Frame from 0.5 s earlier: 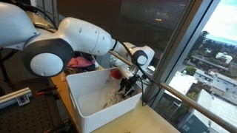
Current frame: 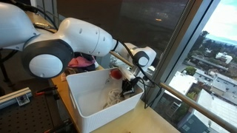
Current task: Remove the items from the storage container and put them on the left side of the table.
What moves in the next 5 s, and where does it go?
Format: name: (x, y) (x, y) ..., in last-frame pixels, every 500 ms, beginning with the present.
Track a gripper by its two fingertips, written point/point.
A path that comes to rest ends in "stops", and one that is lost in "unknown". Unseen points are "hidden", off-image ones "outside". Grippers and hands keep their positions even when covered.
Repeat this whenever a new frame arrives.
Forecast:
beige cloth: (115, 99) (117, 88) (118, 78) (116, 65) (114, 55) (100, 45) (89, 39) (88, 42) (88, 51) (86, 61) (86, 61)
small red object: (116, 74) (116, 70) (116, 66) hidden hidden hidden hidden hidden hidden hidden hidden
gripper: (121, 97)/(121, 96) (122, 86)/(122, 85) (122, 62)/(122, 62) (118, 42)/(118, 41) (113, 29)/(113, 29) (101, 23)/(101, 23) (88, 17)/(88, 17) (87, 23)/(87, 23) (88, 36)/(88, 36) (94, 48)/(90, 47) (105, 59)/(98, 56)

